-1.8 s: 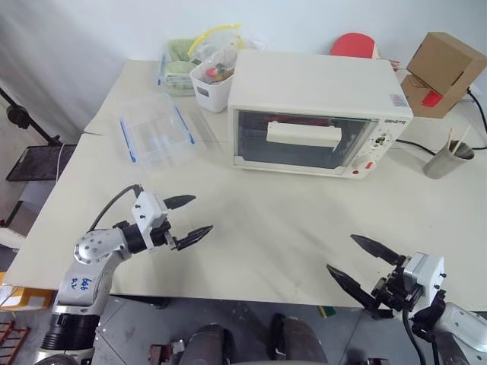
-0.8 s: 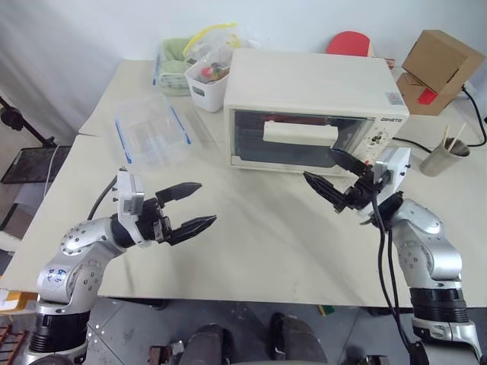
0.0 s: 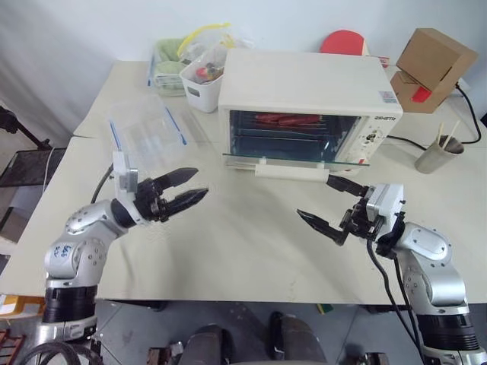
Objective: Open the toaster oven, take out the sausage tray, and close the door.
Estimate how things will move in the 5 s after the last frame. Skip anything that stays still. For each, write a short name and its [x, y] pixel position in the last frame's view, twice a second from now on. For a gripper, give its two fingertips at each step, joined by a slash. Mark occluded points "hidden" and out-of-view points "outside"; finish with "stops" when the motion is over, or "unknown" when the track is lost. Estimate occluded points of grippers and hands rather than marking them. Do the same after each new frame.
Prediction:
glass toaster oven door with white handle: [292, 163] [293, 163] [297, 178] [288, 196] [281, 201] [283, 201] [281, 201] [279, 201] [276, 201] stops
metal baking tray: [285, 119] [287, 120] [296, 122] [293, 122] [288, 122] [291, 122] [288, 122] [284, 121] [281, 120] [278, 128] [276, 154]
red sausage: hidden hidden hidden hidden hidden hidden hidden hidden hidden [258, 119] [257, 139]
red sausage: [275, 116] [278, 118] [287, 120] [284, 120] [279, 120] [282, 119] [279, 119] [276, 118] [273, 119] [270, 129] [268, 157]
red sausage: [299, 119] [302, 122] [312, 124] [308, 125] [302, 123] [305, 123] [302, 123] [299, 123] [296, 124] [294, 134] [293, 163]
left gripper: [199, 170]/[208, 189] [222, 147]/[225, 156] [242, 152]/[243, 155] [249, 180]/[250, 182] [229, 191]/[234, 198] [189, 182]/[210, 204] [186, 182]/[210, 205] [203, 168]/[225, 194] [224, 137]/[242, 164] [232, 122]/[249, 145] [229, 126]/[246, 147]
right gripper: [321, 177]/[297, 210] [320, 177]/[291, 209] [333, 195]/[305, 226] [392, 221]/[354, 246] [370, 187]/[333, 216] [301, 135]/[278, 171] [301, 128]/[293, 146] [302, 130]/[297, 139] [300, 131]/[297, 136] [297, 143]/[296, 146] [295, 174]/[296, 178]

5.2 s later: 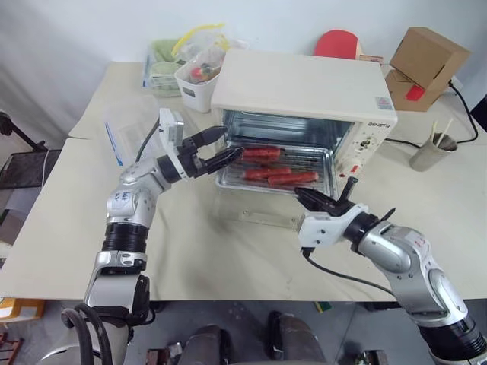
glass toaster oven door with white handle: [275, 199] [279, 200] [279, 200] [279, 200] [279, 200] [279, 200] [279, 200] [279, 200] [279, 195] [294, 144] [299, 144]
metal baking tray: [275, 167] [280, 179] [266, 179] [258, 181] [254, 180] [240, 184] [206, 190] [156, 202] [142, 194] [149, 192] [194, 199]
red sausage: [257, 152] [257, 160] [234, 160] [226, 164] [224, 171] [217, 186] [186, 193] [145, 209] [134, 203] [141, 201] [186, 203]
red sausage: [267, 173] [266, 177] [244, 173] [237, 175] [236, 180] [227, 192] [196, 198] [158, 208] [147, 202] [154, 199] [197, 208]
red sausage: [292, 178] [296, 188] [282, 186] [274, 189] [271, 189] [259, 195] [228, 198] [186, 194] [174, 185] [182, 185] [227, 201]
left gripper: [228, 128]/[244, 149] [206, 151]/[218, 160] [218, 176]/[217, 179] [225, 185]/[224, 189] [227, 195]/[226, 201] [214, 201]/[212, 205] [185, 209]/[183, 213] [152, 224]/[154, 228] [144, 217]/[146, 221] [149, 215]/[151, 218] [188, 222]/[188, 225]
right gripper: [294, 189]/[295, 194] [300, 199]/[301, 205] [288, 198]/[290, 204] [280, 199]/[283, 205] [276, 199]/[279, 205] [287, 201]/[286, 212] [316, 199]/[308, 220] [358, 218]/[358, 221] [331, 217]/[331, 220] [364, 151]/[362, 154] [363, 204]/[353, 237]

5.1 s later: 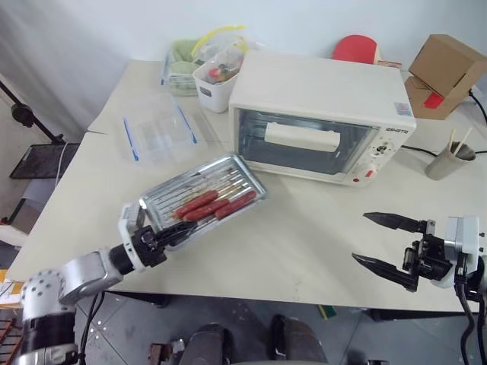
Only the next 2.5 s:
metal baking tray: [203, 201] [247, 215] [288, 227] [283, 225] [266, 228] [256, 229]
red sausage: [196, 204] [233, 216] [276, 225] [280, 222] [269, 224] [259, 224]
red sausage: [206, 210] [240, 223] [281, 235] [279, 231] [265, 233] [255, 234]
red sausage: [236, 205] [271, 227] [311, 247] [306, 242] [290, 242] [279, 243]
left gripper: [196, 223]/[196, 227] [227, 234]/[225, 238] [263, 238]/[263, 242] [264, 232]/[263, 236] [221, 230]/[226, 244] [183, 229]/[193, 252]
right gripper: [363, 214]/[352, 254] [385, 235]/[366, 277] [393, 252]/[372, 296] [388, 248]/[366, 291] [376, 241]/[358, 282] [366, 236]/[352, 277]

